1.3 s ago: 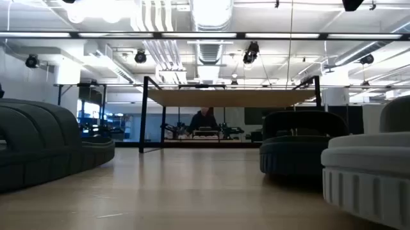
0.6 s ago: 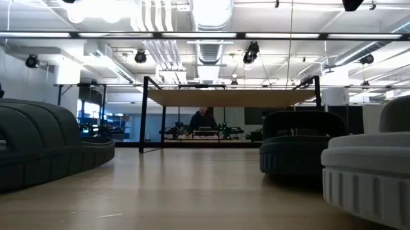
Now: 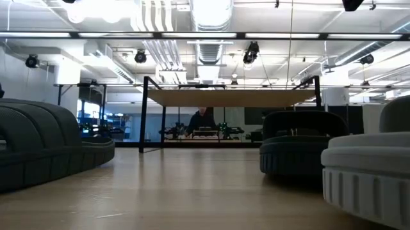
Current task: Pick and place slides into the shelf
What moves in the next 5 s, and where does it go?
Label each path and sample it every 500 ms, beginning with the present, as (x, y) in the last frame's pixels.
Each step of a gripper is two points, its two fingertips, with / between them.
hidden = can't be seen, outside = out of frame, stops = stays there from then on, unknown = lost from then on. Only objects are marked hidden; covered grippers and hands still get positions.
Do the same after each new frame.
robot's right gripper: outside outside outside outside outside (283, 15)/(288, 24) (339, 43)/(335, 46) outside/(399, 80) outside outside outside

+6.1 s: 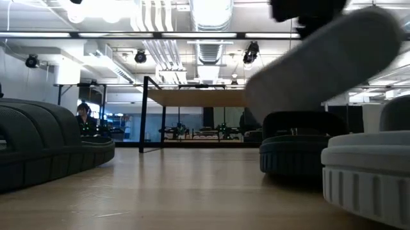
white slide sandal: (324, 67) (246, 104) (224, 130) (197, 141) (197, 141) (197, 141) (203, 141) (215, 140) stops
robot's right gripper: (299, 78)/(299, 78) (244, 107)/(244, 107) (217, 119)/(219, 118) (225, 114)/(233, 109) (174, 98)/(182, 104) (162, 122)/(162, 122) (179, 154)/(179, 154) (203, 142)/(204, 142) (204, 87)/(205, 87) (297, 51)/(310, 64) outside

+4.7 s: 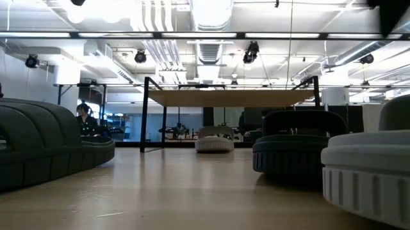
white slide sandal: (379, 165) (379, 165) (384, 165) (392, 153) (386, 140) (288, 72) (251, 69) (255, 108) (257, 128) (258, 137) (258, 137)
black slide sandal: (302, 145) (302, 145) (302, 145) (302, 146) (301, 147) (267, 147) (254, 147) (254, 147) (254, 147) (250, 144) (250, 144)
robot's right gripper: (368, 12)/(383, 38) outside outside outside outside (307, 42)/(307, 42) (247, 60)/(247, 60) (256, 93)/(257, 93) (250, 107)/(250, 107) (252, 109)/(253, 100) (237, 103)/(242, 105)

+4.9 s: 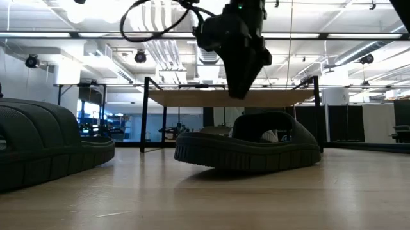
robot's right gripper: (232, 98)/(239, 100) (240, 126)/(240, 126) (259, 129)/(259, 129) (252, 113)/(253, 113) (289, 129)/(290, 129) (281, 149)/(281, 149) (269, 140)/(270, 140) (258, 135)/(258, 135) (234, 75)/(245, 79) (243, 75)/(263, 81) (223, 5)/(246, 26)

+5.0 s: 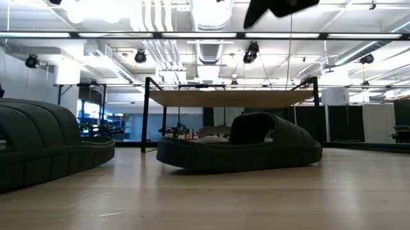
black slide sandal: (46, 145) (46, 145) (46, 145) (46, 145) (46, 145) (46, 145) (46, 145) (46, 145) (71, 119) (114, 75) (156, 32)
robot's left gripper: outside outside (68, 18)/(68, 18) (25, 26)/(25, 26) (10, 24)/(10, 24) outside (36, 62)/(14, 32) (20, 109)/outside outside outside outside
robot's right gripper: (223, 5)/(246, 26) outside/(218, 10) outside outside/(328, 7) (335, 11)/(343, 24) (340, 11)/(346, 25) (347, 19)/(352, 33) (345, 17)/(351, 31) (344, 16)/(350, 31) stops

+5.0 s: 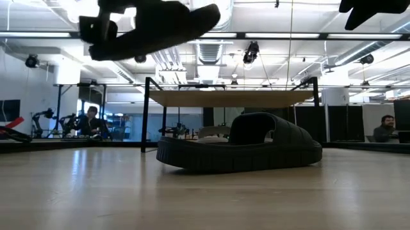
black slide sandal: (156, 32) (173, 51) (202, 64) (208, 77) (211, 76) (211, 76) (212, 77) (216, 75) (209, 81) stops
robot's left gripper: outside (177, 33)/(177, 33) (205, 47)/(205, 45) (214, 60)/(215, 58) (216, 61)/(217, 49) (214, 55)/(218, 38) (218, 67)/(227, 51) (219, 66)/(231, 54) (211, 68)/(224, 56) (211, 59)/(221, 45) (210, 57)/(218, 44)
robot's right gripper: (343, 13)/(348, 29) outside outside outside outside outside outside outside/(307, 2) outside/(307, 2) outside/(308, 2) (282, 0)/(295, 14)

